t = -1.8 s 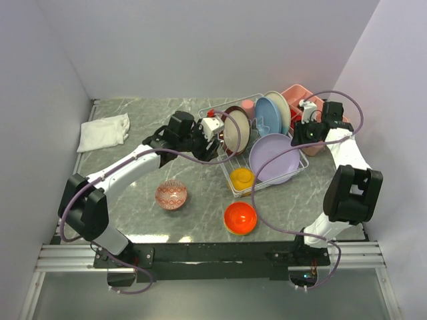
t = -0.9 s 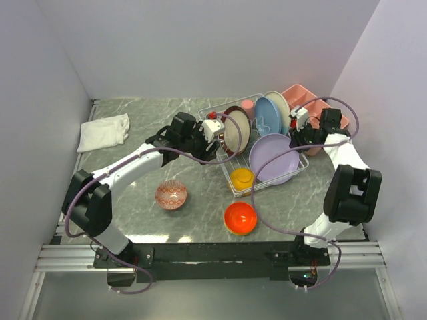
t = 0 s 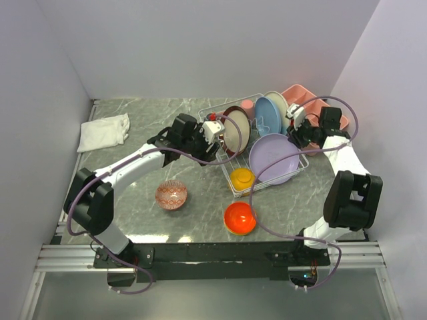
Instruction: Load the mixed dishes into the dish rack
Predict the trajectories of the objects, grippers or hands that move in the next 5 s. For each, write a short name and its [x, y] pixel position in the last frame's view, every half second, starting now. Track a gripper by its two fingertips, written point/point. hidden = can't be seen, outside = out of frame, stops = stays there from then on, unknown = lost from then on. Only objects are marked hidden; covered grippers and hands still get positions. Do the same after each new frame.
lavender plate: [274, 159] [274, 158] [266, 143] [267, 127] [270, 109] [274, 96] [270, 104] [268, 109] [268, 114] [267, 119] [265, 123]
robot's left gripper: [207, 146]/[215, 158] [207, 147]/[215, 159] [203, 144]/[212, 156] [200, 139]/[209, 152] [194, 143]/[203, 156] [185, 140]/[196, 151] [179, 139]/[191, 150] [178, 138]/[190, 149] [176, 137]/[189, 148] [176, 138]/[188, 149] [177, 133]/[191, 145]
robot's right gripper: [288, 139]/[292, 134] [286, 139]/[286, 139] [286, 125]/[286, 125] [295, 114]/[295, 114] [298, 95]/[298, 95] [289, 91]/[289, 91] [279, 96]/[279, 96] [277, 99]/[277, 99] [272, 100]/[272, 100] [270, 109]/[275, 100] [270, 99]/[279, 90]

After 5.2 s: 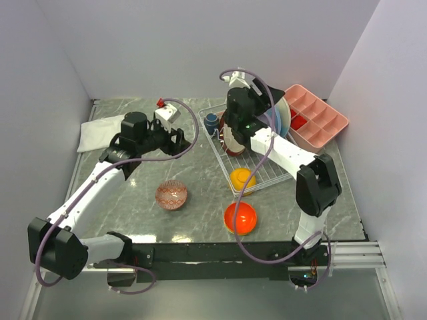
lavender plate: [265, 125] [268, 147] [270, 152] [272, 154] [271, 148] [269, 137] [264, 126] stops
robot's right gripper: [273, 99]/[284, 92] [262, 104]/[281, 92] [277, 145]/[299, 135] [275, 158]/[293, 151] [288, 147]/[289, 147] [281, 127]/[282, 127] [269, 116]/[270, 116] [270, 121]/[270, 120] [270, 125]/[271, 124] [269, 123]/[270, 123] [267, 121]/[268, 121]

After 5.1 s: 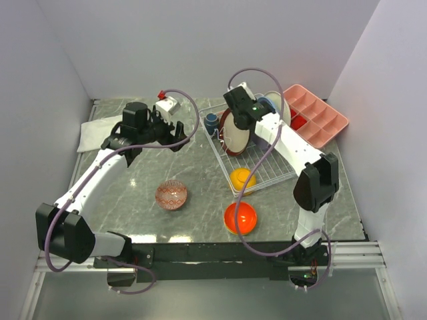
robot's left gripper: [175, 128]/[189, 139] [177, 128]/[192, 140] [177, 129]/[191, 141] [177, 129]/[191, 141] [177, 131]/[192, 142] [177, 130]/[192, 141] [181, 130]/[195, 143] [183, 150]/[195, 165] [157, 179]/[165, 197] [172, 195]/[176, 214] [177, 205]/[177, 208]
robot's right gripper: [265, 121]/[266, 120] [269, 113]/[270, 112] [270, 115]/[271, 115] [273, 117]/[274, 116] [265, 124]/[274, 120] [266, 117]/[277, 111] [268, 121]/[290, 111] [271, 178]/[283, 165] [256, 172]/[269, 155] [256, 158]/[272, 142] [282, 150]/[303, 141]

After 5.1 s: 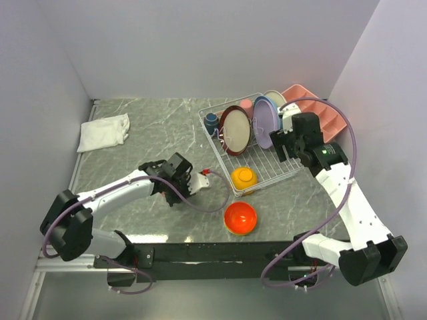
patterned ceramic bowl: [175, 189] [243, 147] [257, 142] [269, 138] [270, 140] [273, 142] [276, 143] [278, 143] [277, 143] [277, 141] [280, 138]
robot's left gripper: [180, 201]/[180, 201] [231, 160]/[231, 160] [263, 155]/[263, 155] [270, 143]/[270, 143] [271, 144]/[271, 144] [277, 147]/[277, 147] [278, 147]/[278, 147] [280, 146]/[280, 146] [280, 147]/[280, 147] [283, 147]/[284, 150] [269, 146]/[277, 151]
robot's right gripper: [283, 150]/[304, 141] [286, 152]/[305, 150] [283, 144]/[292, 152] [283, 147]/[282, 161] [288, 138]/[286, 151] [286, 139]/[285, 151] [287, 137]/[285, 149] [287, 137]/[285, 149] [287, 139]/[285, 151] [285, 142]/[284, 151] [289, 136]/[289, 145]

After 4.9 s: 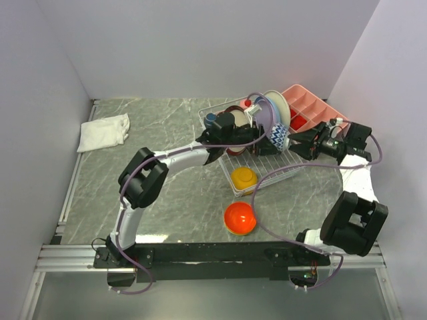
patterned ceramic bowl: [279, 137] [281, 141] [279, 151] [275, 157] [272, 163] [271, 168] [270, 170] [272, 169] [271, 167] [268, 165] [266, 163]
robot's left gripper: [274, 148]/[281, 152] [256, 142]/[264, 153] [220, 123]/[230, 139] [205, 125]/[217, 139] [202, 126]/[214, 139] [195, 128]/[209, 138] [194, 130]/[208, 140] stops
robot's right gripper: [289, 136]/[288, 145] [292, 136]/[297, 143] [273, 151]/[282, 152] [272, 155]/[282, 151] [272, 162]/[281, 157] [263, 165]/[272, 160] [264, 165]/[275, 159] [266, 170]/[279, 162] [269, 169]/[280, 162] [269, 167]/[275, 164] [278, 164]/[278, 164]

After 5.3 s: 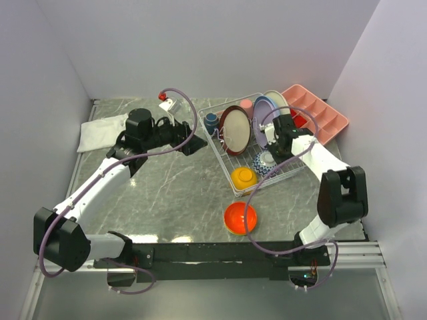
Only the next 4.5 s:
patterned ceramic bowl: [266, 162] [255, 158] stops
red-orange bowl: [240, 217] [240, 217] [240, 217] [240, 217] [240, 217] [240, 217] [240, 217] [245, 206] [259, 163] [267, 160]
robot's left gripper: [194, 132]/[207, 142] [192, 131]/[205, 141] [191, 131]/[205, 140] [186, 131]/[201, 139] [179, 136]/[195, 145] [176, 139]/[192, 148] [172, 137]/[189, 146] [173, 137]/[190, 147] [210, 145]/[212, 148] [234, 154]/[234, 154]
robot's right gripper: [281, 164]/[281, 164] [268, 161]/[268, 161] [263, 155]/[263, 155] [269, 157]/[280, 150] [258, 222]/[258, 209] [251, 235]/[247, 225] [249, 234]/[248, 230] [244, 218]/[244, 218] [254, 169]/[254, 169] [270, 156]/[270, 156]

